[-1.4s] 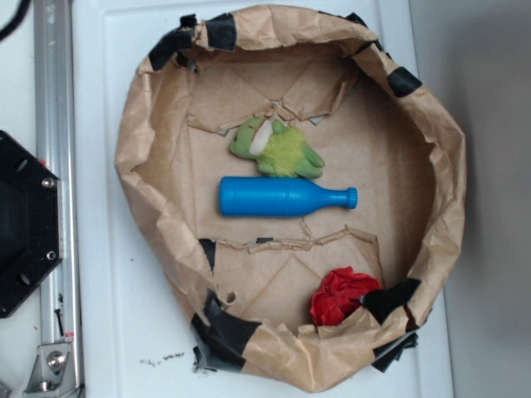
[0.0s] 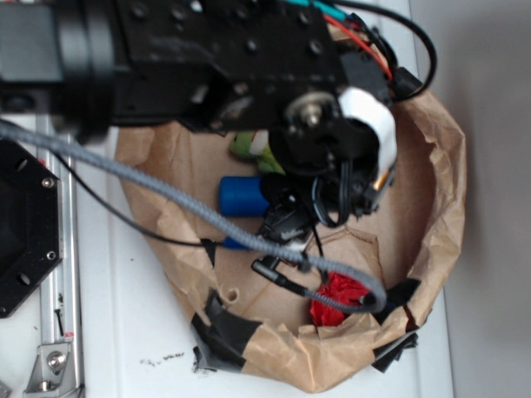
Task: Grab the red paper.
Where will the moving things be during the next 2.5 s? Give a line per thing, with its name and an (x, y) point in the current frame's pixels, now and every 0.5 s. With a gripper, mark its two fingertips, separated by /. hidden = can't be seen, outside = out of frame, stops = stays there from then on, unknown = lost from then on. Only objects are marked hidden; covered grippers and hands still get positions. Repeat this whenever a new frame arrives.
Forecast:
crumpled red paper: (344, 298) (343, 305) (343, 309) hidden (351, 322) (339, 214)
blue plastic bottle: (284, 197) (284, 197) (284, 197) hidden hidden (280, 181)
green plush toy: (275, 149) (275, 149) (275, 149) hidden hidden (264, 126)
brown paper bag with black tape: (290, 197) (297, 197) (304, 199) (311, 203) (309, 201) (292, 197)
robot's right gripper: (344, 119)/(307, 198) (340, 185)/(291, 247) (351, 257)/(295, 315) (389, 292)/(333, 346) (372, 269)/(343, 308) (340, 112)/(328, 148)

